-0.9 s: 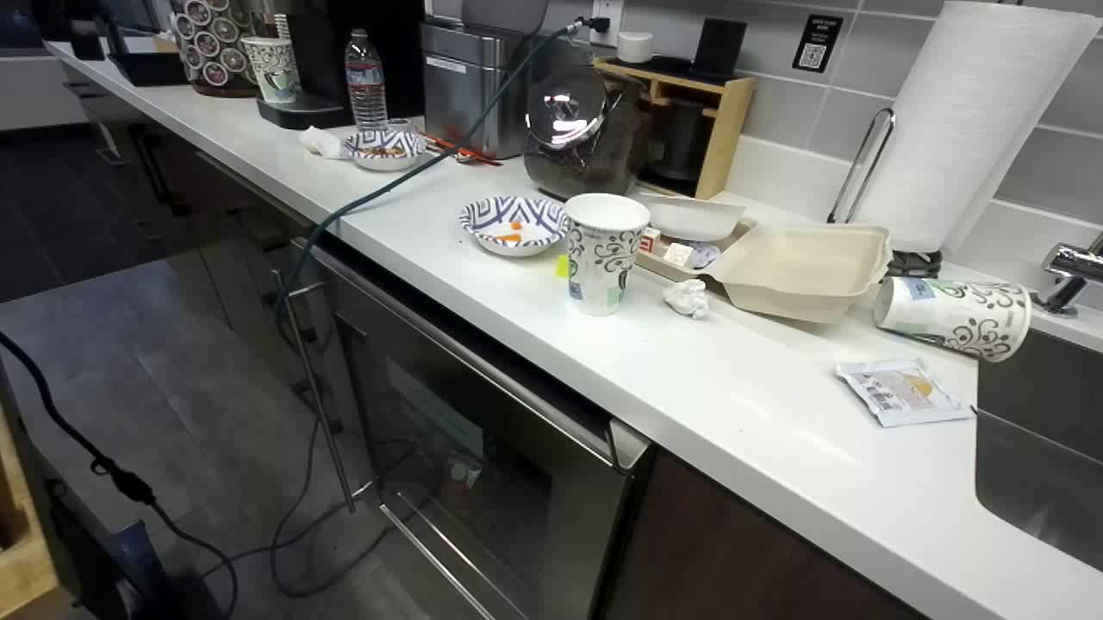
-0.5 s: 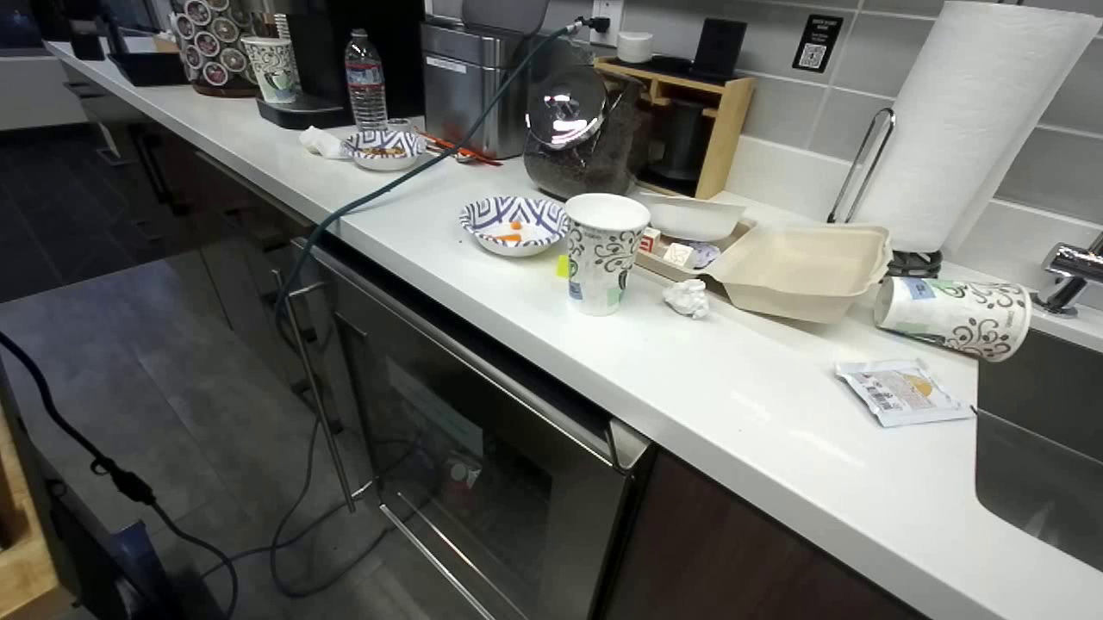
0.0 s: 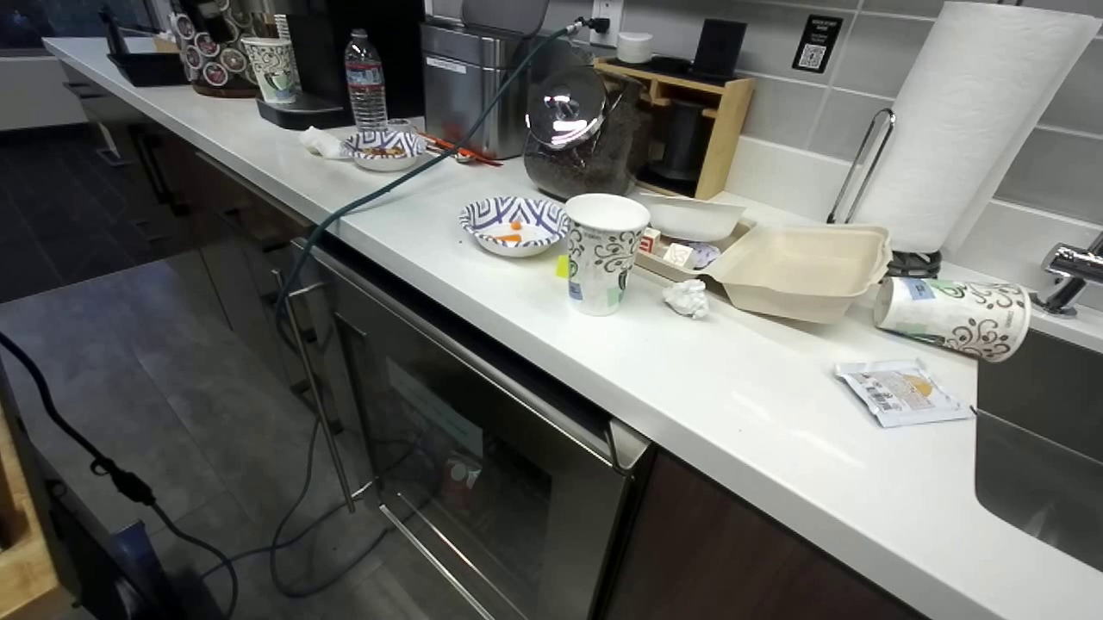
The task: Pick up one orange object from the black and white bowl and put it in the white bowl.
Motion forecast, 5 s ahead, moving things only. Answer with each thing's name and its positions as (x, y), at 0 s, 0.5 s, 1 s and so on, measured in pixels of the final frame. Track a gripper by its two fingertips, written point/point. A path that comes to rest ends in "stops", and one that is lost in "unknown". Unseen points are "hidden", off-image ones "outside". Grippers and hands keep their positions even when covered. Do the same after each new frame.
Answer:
orange carrot-like piece: (505, 238) (505, 238) (505, 238) (505, 238) (505, 238) (505, 238) (505, 238) (505, 238) (512, 221) (522, 197) (533, 172)
gripper: (229, 43)/(211, 35) (325, 67)/(309, 66) (356, 87)/(345, 82) (463, 176)/(458, 163) (487, 187)/(477, 175) (514, 219)/(492, 202) (510, 224)/(493, 207) (509, 237)/(496, 219) (517, 250)/(509, 235) (526, 249)/(524, 245) (554, 189)/(552, 184)

